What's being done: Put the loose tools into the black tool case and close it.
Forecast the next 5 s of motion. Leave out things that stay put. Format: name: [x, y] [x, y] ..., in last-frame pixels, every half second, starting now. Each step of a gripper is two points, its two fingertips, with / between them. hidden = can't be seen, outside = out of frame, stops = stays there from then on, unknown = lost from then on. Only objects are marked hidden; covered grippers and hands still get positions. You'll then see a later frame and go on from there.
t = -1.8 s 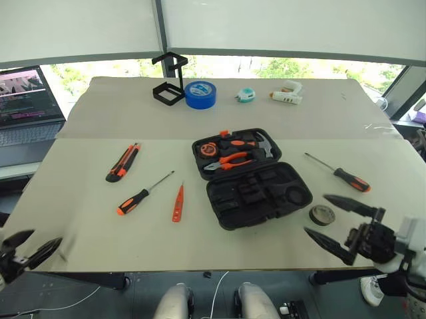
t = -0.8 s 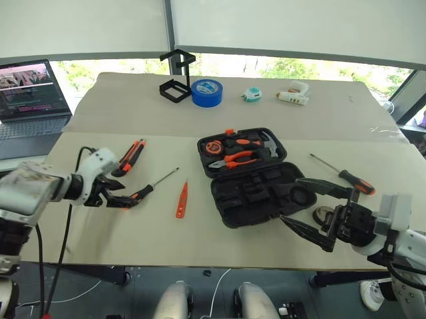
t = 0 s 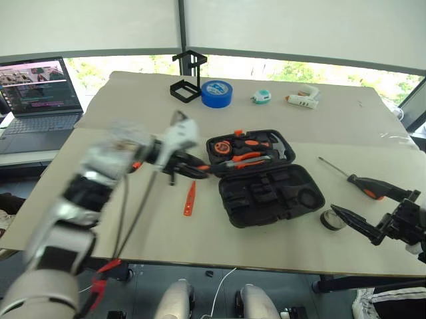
black and orange screwdriver: [226, 167] [248, 173] [247, 178] [245, 177] [246, 178] [246, 179] [245, 178] stops
black and orange screwdriver: [357, 181] [353, 179] [352, 179] [353, 179] [354, 179] [355, 180] [353, 179] [350, 177] [348, 176] stops
orange and black utility knife: [140, 156] [134, 157] [133, 157] [134, 157] [136, 156] [137, 157] [134, 157] [132, 158] stops
black electrical tape roll: [333, 220] [330, 217] [329, 217] [330, 217] [331, 217] [332, 218] [331, 217] [328, 215] stops
black tool case: [263, 179] [259, 178] [258, 177] [258, 177] [259, 176] [260, 177] [258, 176] [255, 176] stops
left gripper: [205, 163]/[209, 175] [237, 170]/[238, 178] [241, 174]/[239, 184] [242, 174]/[239, 186] [244, 174]/[241, 182] [246, 173]/[244, 178] [235, 162]/[236, 173] [210, 159]/[214, 178] [181, 167]/[188, 193] [182, 168]/[189, 196] [186, 168]/[191, 196]
right gripper: [355, 179]/[331, 205] [348, 182]/[324, 207] [344, 185]/[320, 210] [336, 189]/[314, 213] [331, 190]/[309, 213] [331, 188]/[308, 211] [372, 193]/[344, 209] [400, 189]/[369, 201] [399, 176]/[371, 187] [368, 174]/[352, 184] [363, 178]/[350, 187]

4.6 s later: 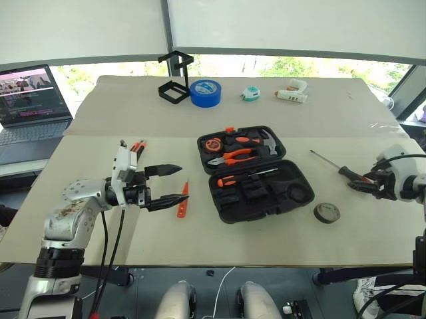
black and orange screwdriver: [347, 174] [348, 174] [345, 156] [287, 173] [271, 175] [270, 176] stops
left gripper: [182, 168]/[189, 196] [187, 168]/[192, 197] [186, 172]/[191, 201] [184, 185]/[189, 214] [185, 187]/[192, 216] [184, 187]/[192, 216] [183, 185]/[192, 213] [183, 184]/[192, 212] [181, 183]/[191, 210] stops
right gripper: [363, 175]/[348, 184] [363, 179]/[350, 187] [361, 162]/[351, 172] [301, 168]/[298, 179] [283, 166]/[283, 177] [284, 158]/[289, 175] [271, 169]/[272, 176] [263, 173]/[264, 178] [260, 175]/[261, 180] [253, 166]/[254, 170] [252, 173]/[253, 177]

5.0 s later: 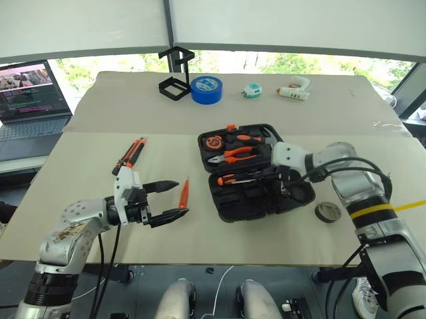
left gripper: [179, 183]/[189, 210] [179, 183]/[189, 209] [158, 185]/[170, 209] [129, 193]/[145, 215] [143, 191]/[155, 212] [156, 190]/[166, 208] [167, 190]/[173, 206] [145, 197]/[154, 210] [88, 213]/[109, 225] [151, 197]/[174, 203] [169, 186]/[184, 193]
right gripper: [252, 173]/[253, 177] [252, 175]/[253, 179] [274, 161]/[276, 173] [297, 163]/[287, 193] [282, 167]/[277, 188] [267, 171]/[266, 183] [255, 175]/[258, 179] [279, 166]/[276, 181] [314, 178]/[306, 210] [311, 174]/[305, 211] [312, 171]/[305, 208]

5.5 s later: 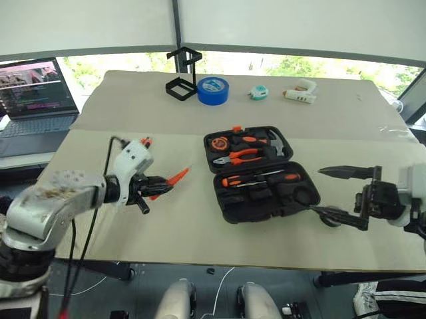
orange voltage tester pen: [169, 183] [214, 189] [244, 190] stops
left gripper: [166, 179]/[173, 187] [209, 184]/[213, 193] [238, 185]/[240, 193] [242, 185]/[243, 194] [251, 174]/[253, 180] [252, 177]/[253, 182] [250, 185]/[250, 189] [161, 199]/[174, 204] [52, 215]/[81, 221] [106, 163]/[122, 165] [128, 153]/[140, 156]
right gripper: [317, 171]/[308, 206] [326, 172]/[314, 205] [327, 175]/[315, 206] [321, 177]/[309, 209] [319, 183]/[308, 215] [321, 186]/[308, 216] [324, 187]/[310, 217] [317, 186]/[302, 218] [309, 184]/[294, 221] [303, 174]/[286, 208] [302, 174]/[284, 207]

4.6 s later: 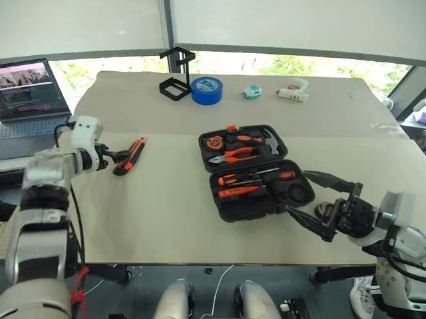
orange and black utility knife: [130, 157] [134, 153] [198, 167] [261, 193] [264, 200] [262, 203] stops
left gripper: [117, 154]/[130, 154] [130, 153]/[142, 156] [193, 164]/[198, 175] [251, 193]/[255, 203] [254, 199]/[258, 209] [264, 189]/[269, 204] [265, 196]/[267, 203] [235, 196]/[238, 208] [186, 188]/[191, 214] [184, 177]/[190, 210] [197, 182]/[201, 217]
right gripper: [302, 172]/[286, 206] [302, 174]/[284, 207] [330, 185]/[311, 219] [345, 191]/[326, 225] [347, 190]/[327, 225] [346, 190]/[326, 224] [344, 188]/[323, 221] [362, 204]/[338, 231] [394, 231]/[364, 249] [357, 210]/[340, 235] [334, 210]/[326, 222]

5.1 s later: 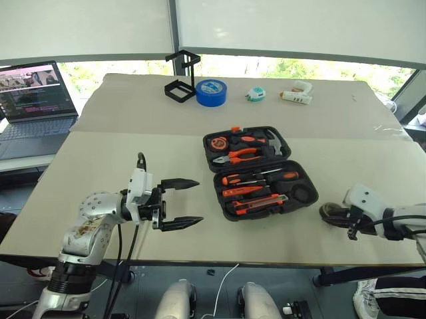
black and orange screwdriver: [246, 176] [245, 175] [246, 175] [246, 175] [245, 175] [244, 175] [245, 175] [245, 176] [247, 176] [242, 175] [236, 175]
black and orange screwdriver: [272, 178] [272, 177] [273, 178] [272, 178] [273, 179] [271, 179] [272, 179] [272, 179] [274, 180] [268, 178] [262, 179]
orange voltage tester pen: [244, 191] [243, 190] [243, 190] [242, 190] [242, 190] [241, 190] [241, 190] [241, 190] [243, 191] [238, 189] [231, 189]
orange and black utility knife: [260, 203] [259, 203] [259, 203] [258, 204] [258, 205] [256, 204] [257, 205] [257, 204] [258, 204] [252, 203] [245, 203]
black electrical tape roll: [331, 213] [320, 198] [300, 190] [303, 190] [298, 191] [295, 190] [300, 193] [303, 196] [304, 196] [298, 194] [290, 196]
black tool case: [258, 173] [257, 172] [258, 172] [258, 172] [259, 173] [257, 172] [258, 173] [258, 173] [260, 173] [254, 172] [249, 172]
left gripper: [200, 183]/[204, 218] [202, 179]/[208, 213] [202, 175]/[210, 207] [199, 177]/[208, 209] [197, 174]/[206, 204] [194, 176]/[204, 205] [196, 179]/[206, 208] [192, 175]/[203, 203] [176, 169]/[191, 185] [197, 174]/[207, 178] [186, 171]/[190, 174]
right gripper: [329, 210]/[324, 219] [319, 195]/[312, 205] [298, 185]/[292, 198] [302, 185]/[296, 201] [301, 179]/[293, 200] [286, 176]/[280, 194] [277, 186]/[277, 191] [291, 186]/[293, 190] [327, 172]/[329, 175] [304, 179]/[305, 184] [300, 184]/[302, 189]

